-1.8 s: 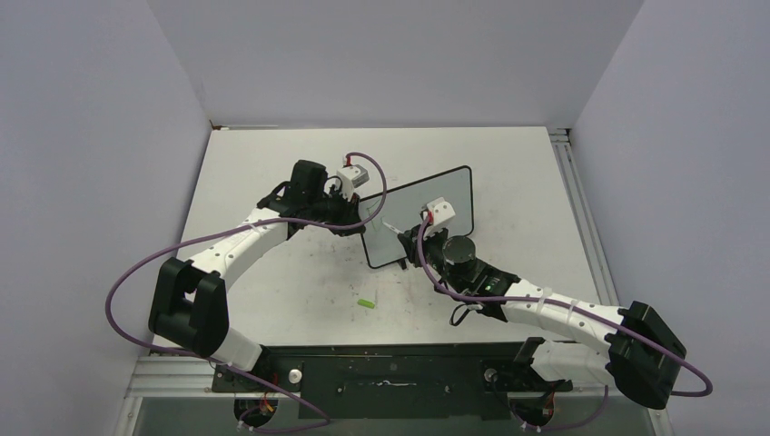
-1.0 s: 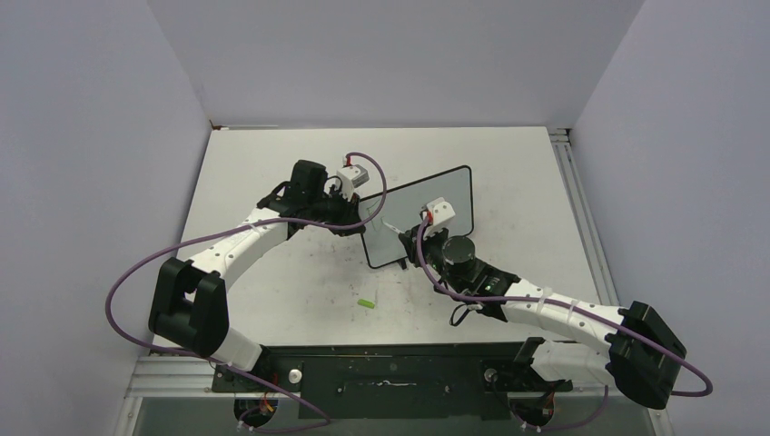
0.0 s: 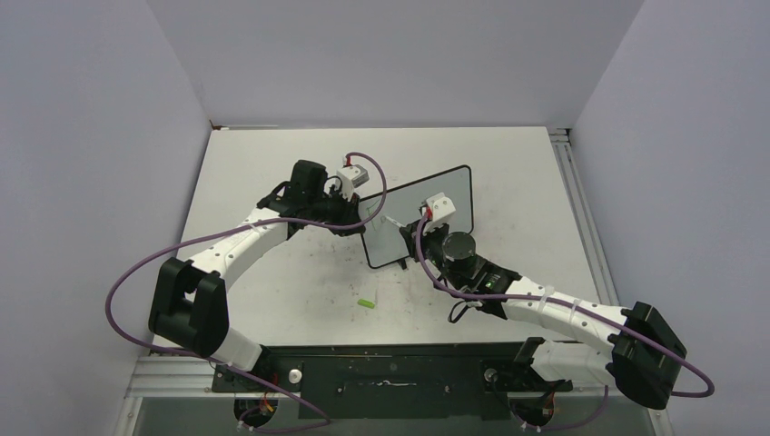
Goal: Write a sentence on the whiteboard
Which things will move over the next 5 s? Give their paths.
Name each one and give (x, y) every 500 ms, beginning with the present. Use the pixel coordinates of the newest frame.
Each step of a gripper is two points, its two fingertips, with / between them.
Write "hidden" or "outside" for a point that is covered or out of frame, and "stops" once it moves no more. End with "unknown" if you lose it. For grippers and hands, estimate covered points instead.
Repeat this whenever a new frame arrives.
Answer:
robot's right gripper: (403, 227)/(408, 225) (403, 227)/(407, 225) (404, 232)/(408, 230) (406, 234)/(410, 232) (407, 234)/(412, 231) (412, 231)/(417, 229) (420, 222)/(425, 220) (412, 227)/(416, 225) stops

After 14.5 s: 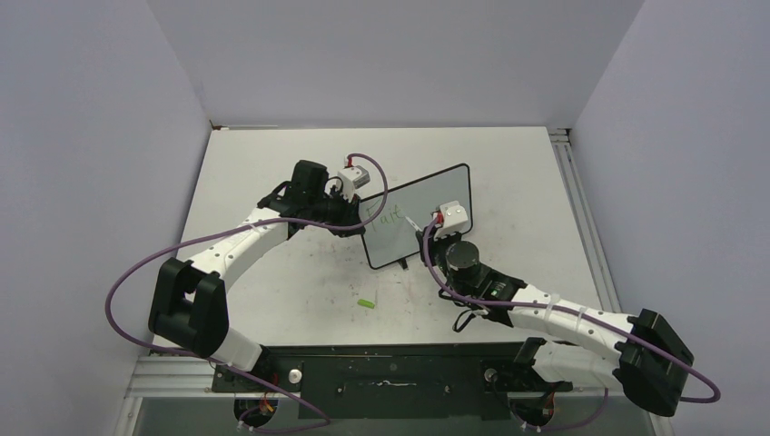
robot's right gripper: (419, 232)/(424, 230) (420, 222)/(425, 220) (413, 217)/(419, 215) (413, 217)/(418, 215) (417, 226)/(422, 224) (418, 232)/(423, 230) (418, 231)/(423, 229) (416, 226)/(421, 224) stops

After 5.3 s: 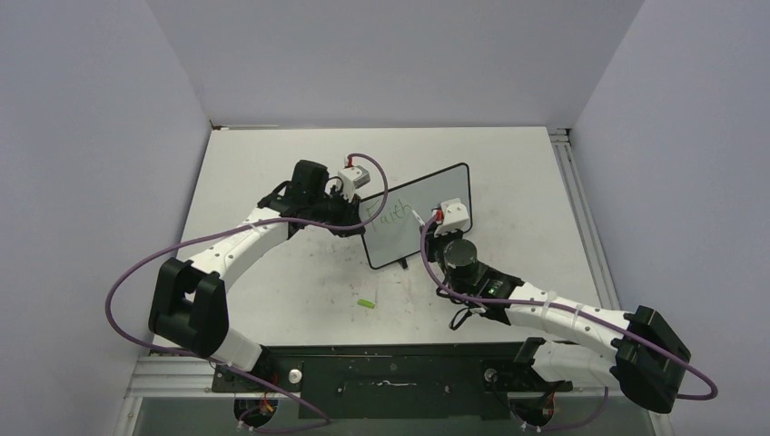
white marker with green tip: (424, 225) (426, 229) (428, 230) (440, 221) (456, 209) (455, 204) (449, 202) (446, 203) (445, 214) (446, 218) (446, 221)
robot's right gripper: (423, 226)/(428, 225) (424, 230)/(429, 229) (427, 231)/(433, 230) (439, 223)/(444, 221) (462, 207)/(467, 206) (453, 207)/(457, 206) (448, 203)/(453, 202) (444, 204)/(449, 203) (445, 214)/(450, 214) (444, 225)/(449, 224) (445, 224)/(450, 223)

